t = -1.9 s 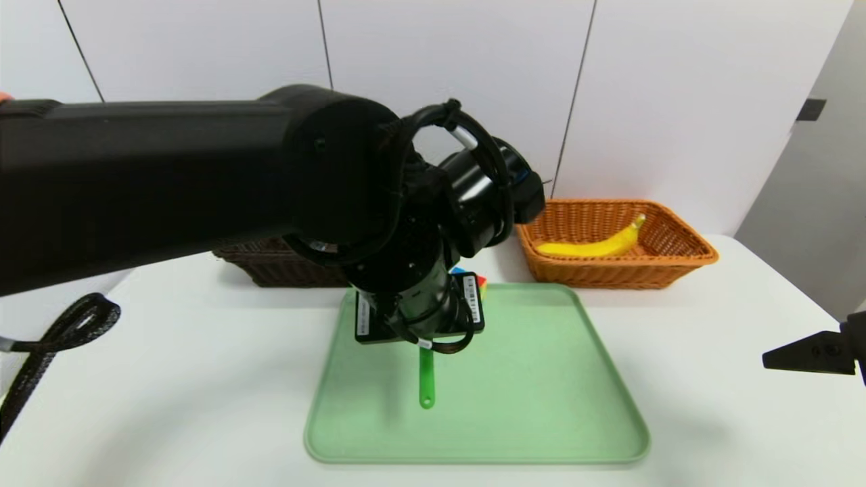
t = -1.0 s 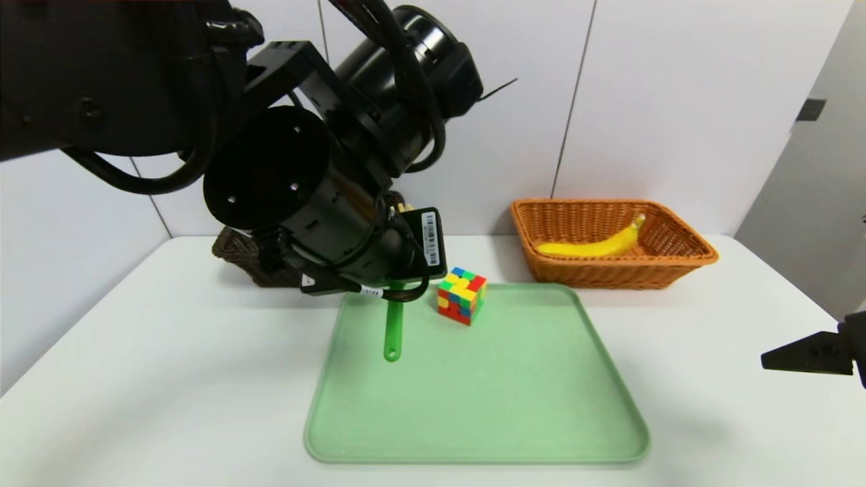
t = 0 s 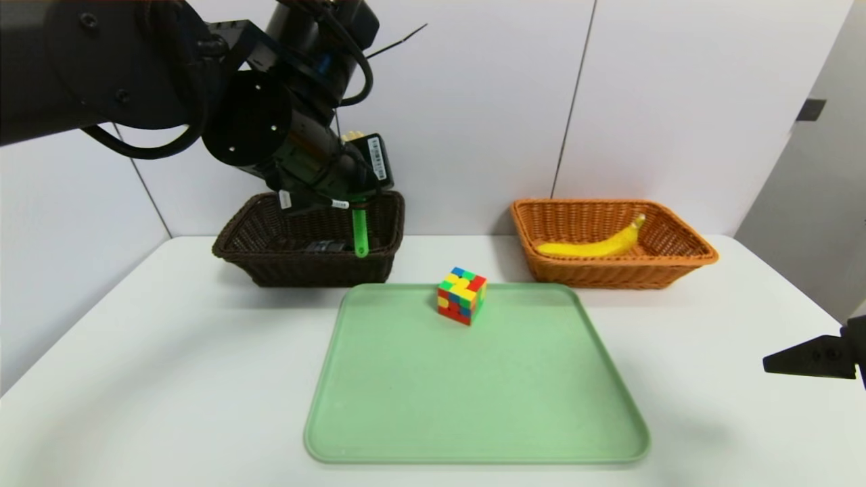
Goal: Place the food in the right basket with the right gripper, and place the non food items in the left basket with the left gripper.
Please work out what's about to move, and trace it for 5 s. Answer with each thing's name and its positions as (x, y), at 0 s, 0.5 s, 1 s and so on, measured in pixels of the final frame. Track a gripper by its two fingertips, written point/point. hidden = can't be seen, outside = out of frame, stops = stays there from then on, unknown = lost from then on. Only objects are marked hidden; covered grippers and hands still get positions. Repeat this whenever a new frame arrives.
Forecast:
green-handled fork: (357, 192) (327, 189) (315, 190) (303, 204) (306, 215) (309, 227) (309, 244) (309, 253) stops
robot's left gripper: (358, 193)/(362, 192) (327, 187)/(331, 185) (318, 194)/(321, 192) (310, 209)/(312, 207) (311, 218)/(313, 216) (307, 227)/(318, 215) (279, 222)/(311, 194) (291, 171)/(345, 142) (335, 125)/(402, 99) (357, 154)/(432, 133) (390, 239)/(463, 254)
robot's right gripper: (771, 369)/outside (772, 380)/outside (769, 384)/outside (744, 353)/(836, 377) (741, 355)/(834, 379) (749, 363)/(843, 387) (762, 373)/(857, 396) (772, 388)/(862, 406) (779, 386)/(864, 405) stops

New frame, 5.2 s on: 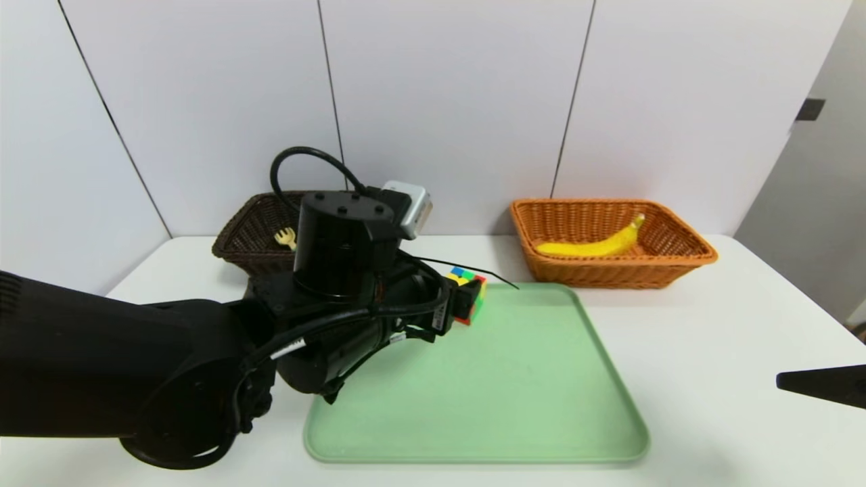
multicoloured puzzle cube: (461, 296) (461, 296) (461, 296) (461, 296) (461, 296) (461, 296) (461, 296) (462, 296) (463, 292) (462, 278) (415, 212)
robot's left gripper: (405, 257)/(474, 279) (418, 281)/(481, 305) (428, 290)/(488, 314) (431, 294)/(491, 317) (439, 283)/(498, 304) (441, 280)/(498, 299) (443, 279)/(498, 297) (445, 279)/(499, 296) (455, 280)/(487, 290) (458, 269)/(491, 278) (463, 212)/(501, 220)

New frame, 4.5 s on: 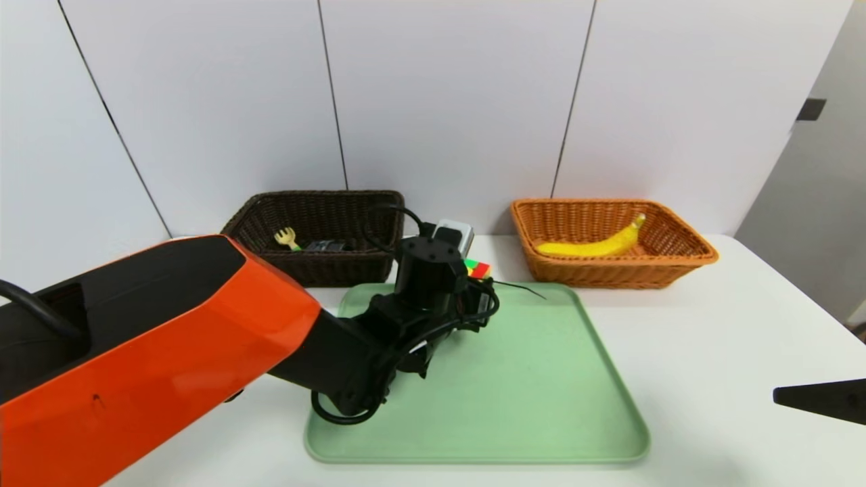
multicoloured puzzle cube: (465, 283) (418, 217) (370, 151) (327, 175) (296, 208) (295, 223) stops
robot's left gripper: (457, 270)/(490, 279) (464, 220)/(502, 228) (373, 134)/(411, 134) (308, 174)/(340, 173) (289, 202)/(319, 201) (291, 217)/(319, 216) (287, 225)/(318, 223) (279, 213)/(321, 211) (263, 188)/(312, 185) (183, 174)/(253, 173) outside/(67, 333)
robot's right gripper: (782, 400)/outside (781, 401)/outside (781, 401)/outside (780, 403)/(865, 420) (780, 410)/(865, 426) (781, 411)/outside (782, 411)/outside (783, 413)/outside (785, 418)/outside (780, 420)/(863, 423) (760, 396)/(830, 367)

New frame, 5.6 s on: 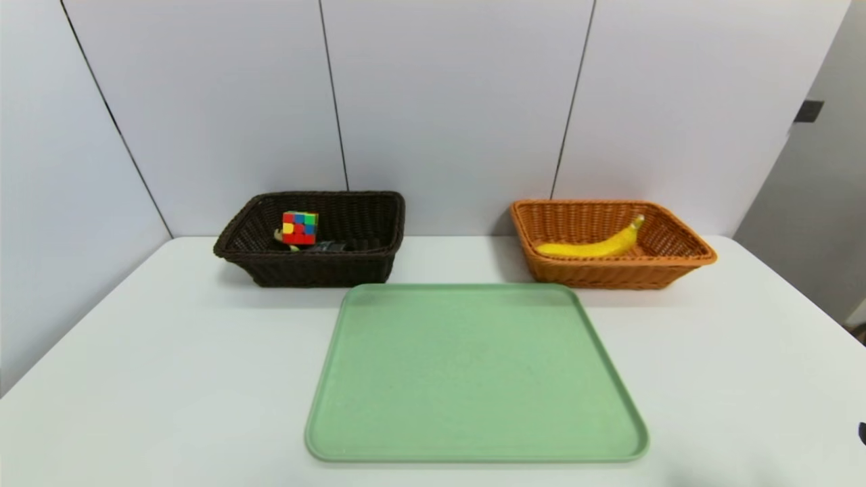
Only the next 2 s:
robot's right gripper: (858, 430)/outside outside outside outside outside

